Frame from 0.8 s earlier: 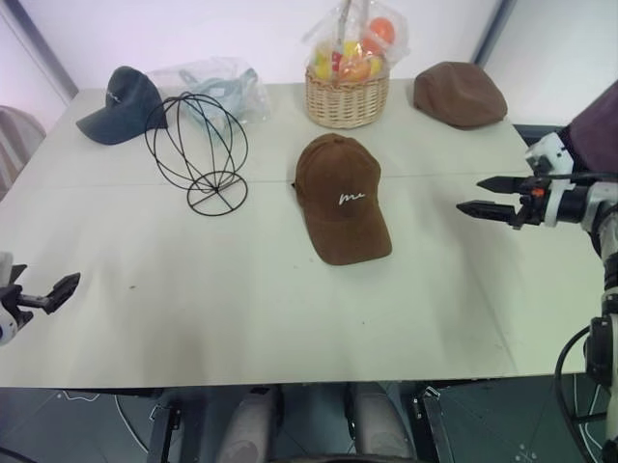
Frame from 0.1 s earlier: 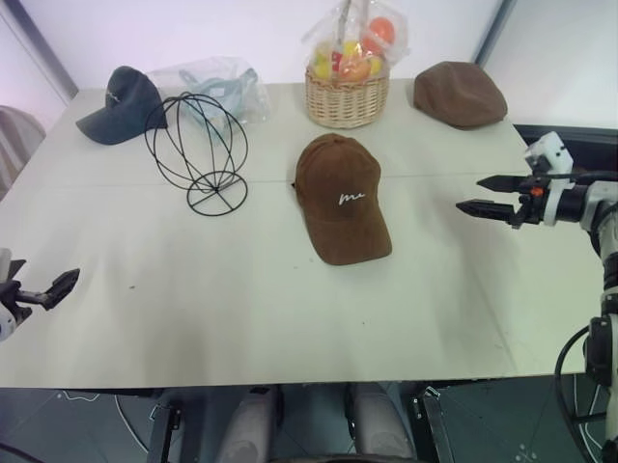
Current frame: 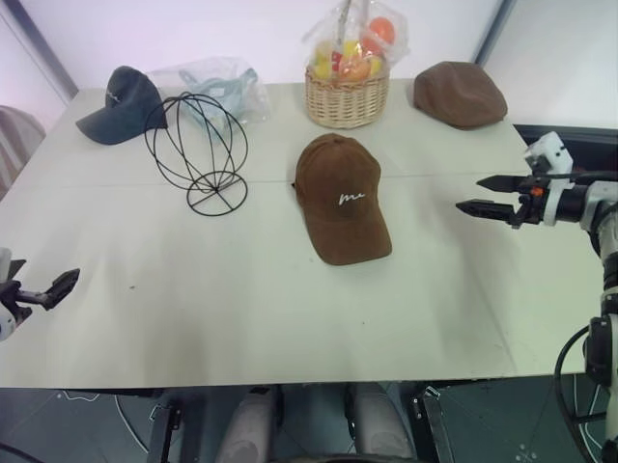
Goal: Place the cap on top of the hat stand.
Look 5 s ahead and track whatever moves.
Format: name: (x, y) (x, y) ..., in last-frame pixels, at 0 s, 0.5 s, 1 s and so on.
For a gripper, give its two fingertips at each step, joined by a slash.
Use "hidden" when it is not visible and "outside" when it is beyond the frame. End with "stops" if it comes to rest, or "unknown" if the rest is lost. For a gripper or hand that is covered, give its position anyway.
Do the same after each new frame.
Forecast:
brown baseball cap: (342, 199) (342, 199) (342, 199) (340, 199) (339, 200) (332, 200) (322, 196) (309, 111) (210, 2) (176, 53) (158, 99)
left gripper: (26, 260)/(79, 269) (41, 258)/(89, 270) (79, 254)/(117, 270) (114, 249)/(147, 267) (149, 243)/(177, 264) (153, 245)/(181, 265) (150, 246)/(177, 268) (136, 236)/(162, 260) (52, 176)/(81, 201) (42, 181)/(75, 206) (35, 185)/(71, 209)
right gripper: (476, 182)/(456, 205) (460, 180)/(443, 214) (430, 195)/(420, 238) (407, 215)/(398, 252) (383, 235)/(376, 266) (361, 241)/(358, 259) (343, 244)/(344, 250) (325, 166)/(324, 171) (241, 36)/(239, 43) (186, 95)/(185, 101) (151, 150)/(151, 155)

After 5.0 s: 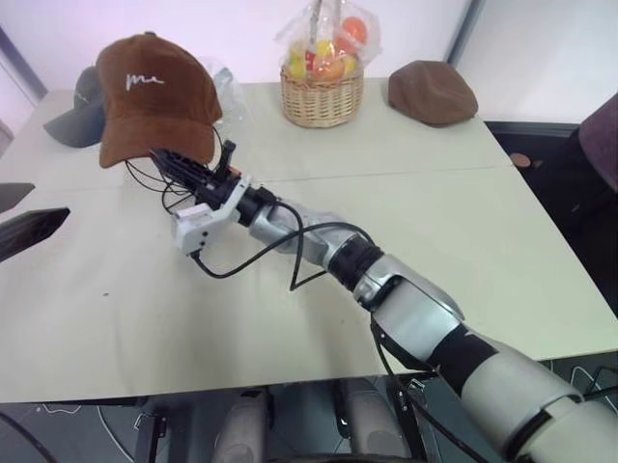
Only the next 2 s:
brown baseball cap: (158, 99) (142, 134) (150, 154) (161, 158) (165, 157)
right gripper: (151, 150)/(151, 155) (140, 196)/(142, 202) (147, 217)/(150, 223) (148, 210)/(153, 235) (152, 214)/(163, 255)

